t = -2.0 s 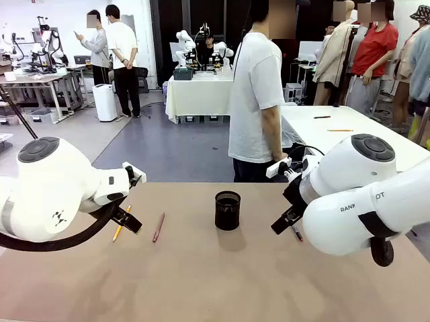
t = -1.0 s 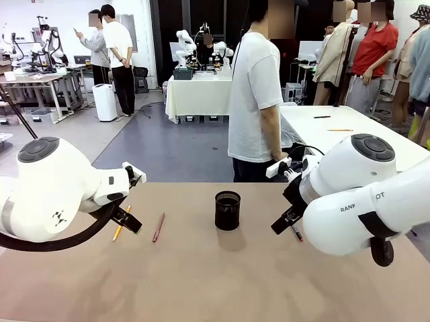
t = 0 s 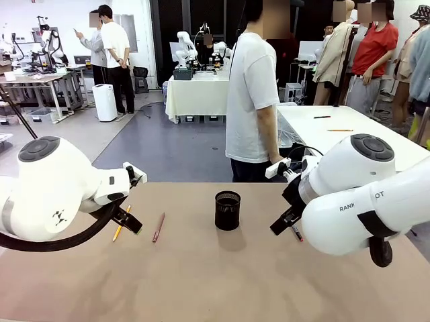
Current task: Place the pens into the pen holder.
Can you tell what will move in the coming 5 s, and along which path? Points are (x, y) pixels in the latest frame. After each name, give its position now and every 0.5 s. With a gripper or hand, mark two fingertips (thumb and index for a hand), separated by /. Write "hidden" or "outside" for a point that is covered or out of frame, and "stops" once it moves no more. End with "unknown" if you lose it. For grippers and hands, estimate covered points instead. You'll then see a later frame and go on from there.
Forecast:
hand on the left: (283, 164)/(279, 168) (281, 164)/(277, 169) (284, 167)/(278, 170) (282, 168)/(277, 171) (281, 169)/(276, 172) (280, 169)/(275, 173) (281, 170)/(275, 173) (281, 170)/(276, 174) (282, 170)/(276, 173) (279, 171)/(274, 174) (273, 172)/(268, 175)
robot's left gripper: (137, 231)/(116, 217) (138, 225)/(120, 212) (98, 189)/(86, 177) (75, 134)/(62, 124) (60, 104)/(45, 94) (51, 111)/(39, 102) (47, 111)/(33, 103) stops
robot's right gripper: (295, 215)/(273, 231) (280, 216)/(259, 229) (302, 166)/(282, 176) (334, 119)/(317, 126) (361, 88)/(345, 91) (377, 82)/(364, 85) (388, 88)/(378, 91) (386, 88)/(376, 92) (387, 88)/(377, 92) (387, 88)/(377, 92) (365, 114)/(347, 117)

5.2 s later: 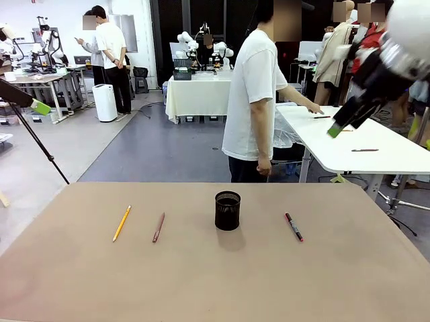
black marker with red ends: (322, 117) (321, 117) hidden hidden hidden hidden hidden hidden hidden (298, 110) (298, 110)
hand on the left: (271, 172)/(265, 175) (269, 167)/(264, 170) (288, 137)/(286, 141) (299, 120)/(299, 125) (297, 123)/(298, 128) (296, 127)/(296, 132) (296, 128)/(296, 134) (298, 127)/(298, 132) (299, 119)/(300, 124) (299, 111)/(303, 115) (302, 111)/(306, 115)
hand on the right: (316, 113)/(323, 113) (314, 117)/(320, 117) (303, 117)/(308, 119) (302, 118)/(306, 121) (315, 121)/(320, 124) (329, 124)/(335, 126) (335, 125)/(341, 128) (332, 125)/(338, 127) (315, 117)/(321, 119) (298, 109)/(304, 112) (295, 108)/(301, 111)
robot's right gripper: (352, 130)/(329, 137) (338, 166)/(312, 174) (340, 163)/(313, 171) (319, 189)/(292, 191) (311, 211)/(284, 212) (307, 219)/(280, 220) (300, 223)/(286, 223) (294, 222)/(292, 222) (293, 222)/(291, 223) (299, 221)/(283, 221) (300, 222)/(279, 223)

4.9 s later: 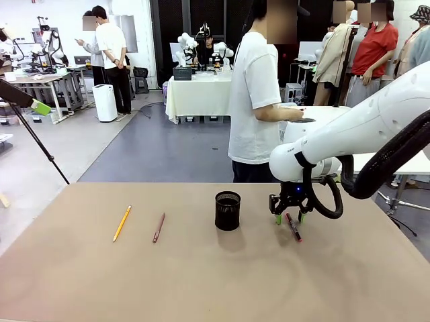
black marker with red ends: (294, 227) (293, 227) (292, 227) (284, 193) (267, 150) (276, 125) (289, 122) (289, 118) stops
yellow pencil: hidden hidden hidden hidden hidden (284, 119) (307, 117) (289, 121) (265, 125) (224, 137) (214, 173)
black marker with red ends: (298, 111) (295, 110) (289, 110) hidden hidden (285, 118) (309, 117) (291, 120) (273, 124) (258, 134) (256, 135)
maroon pen: hidden hidden hidden (345, 148) hidden (286, 119) (308, 117) (291, 120) (273, 124) (259, 133) (257, 135)
hand on the left: (300, 111)/(303, 115) (316, 118)/(320, 123) (339, 133)/(341, 139) (347, 146)/(349, 150) (288, 115)/(290, 121) (276, 122)/(277, 126) (262, 142)/(262, 148) (268, 131)/(268, 137) (263, 123)/(263, 128) (221, 131)/(220, 136) (210, 159)/(206, 167)
hand on the right: (295, 108)/(301, 111) (293, 109)/(297, 112) (288, 110)/(288, 115) outside (282, 109)/(286, 113) (286, 117)/(290, 121) (310, 115)/(314, 119) (291, 120)/(294, 125) (273, 125)/(273, 131) (257, 132)/(253, 139) (255, 134)/(252, 140)
robot's right gripper: (300, 222)/(279, 223) (293, 223)/(282, 223) (290, 223)/(287, 223) (283, 191)/(279, 190) (262, 145)/(260, 144) (270, 116)/(269, 115) (284, 112)/(283, 112) (280, 113)/(280, 113) (285, 106)/(285, 106) stops

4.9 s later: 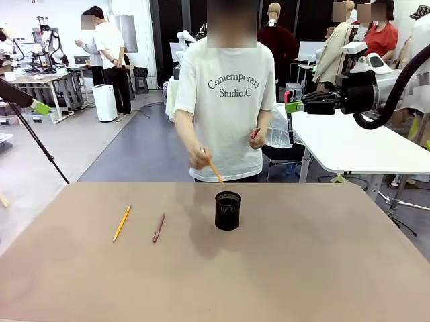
yellow pencil: (213, 168) (220, 192) (222, 202) stops
black marker with red ends: (255, 134) (260, 137) (252, 135) (237, 139) (221, 173) (221, 196) (222, 201) stops
maroon pen: (256, 134) (261, 136) (254, 135) (257, 137) (269, 141) (268, 142) (258, 143) (247, 146) (237, 170) (228, 194) (224, 203)
hand on the left: (208, 156)/(207, 164) (218, 172)/(202, 180) (235, 150)/(226, 157) (233, 133)/(234, 138) (218, 161)/(216, 167) (222, 177)/(217, 180) (233, 159)/(228, 163) (244, 135)/(242, 140) (237, 136)/(232, 140) (230, 137)/(223, 140) (232, 145)/(224, 150)
hand on the right: (254, 134)/(251, 140) (259, 134)/(255, 141) (253, 133)/(250, 140) (256, 136)/(253, 143) (268, 137)/(265, 144) (266, 136)/(264, 142) (257, 138)/(255, 145) (248, 141)/(245, 148) (265, 155)/(265, 162) (282, 169)/(285, 176) (290, 176)/(293, 182)

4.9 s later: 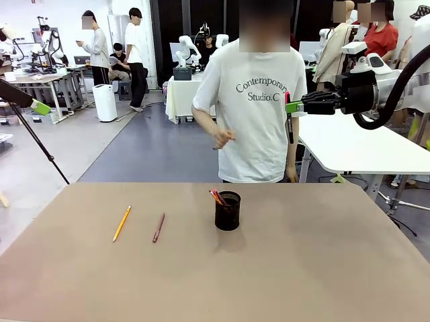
black marker with red ends: (290, 117) (290, 118) (265, 144) (247, 160) (234, 173) (229, 183) (227, 188) (228, 196) (231, 208) stops
hand on the left: (234, 137)/(226, 142) (221, 179)/(216, 184) outside outside outside outside outside outside outside outside outside
robot's right gripper: (285, 108)/(286, 109) (285, 108)/(285, 109) (263, 136)/(264, 138) (242, 151)/(243, 153) (228, 165)/(229, 167) (222, 179)/(223, 181) (223, 182)/(224, 183) (223, 181)/(224, 183) (226, 175)/(229, 182) (242, 153)/(246, 164) (264, 134)/(261, 146)

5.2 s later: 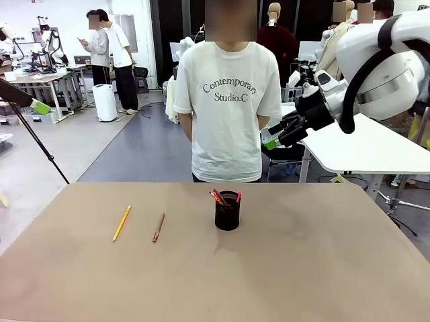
robot's left gripper: (46, 111)/(32, 103) (46, 111)/(32, 103) (46, 111)/(32, 103) (46, 111)/(32, 103) (46, 111)/(32, 103) (47, 112)/(33, 103) (70, 128)/(42, 127) (110, 165)/(81, 161) (118, 181)/(90, 174) (120, 182)/(92, 175) (153, 196)/(126, 190)
robot's right gripper: (271, 134)/(267, 146) (303, 129)/(298, 140) (319, 122)/(317, 133) (316, 124)/(313, 135) stops

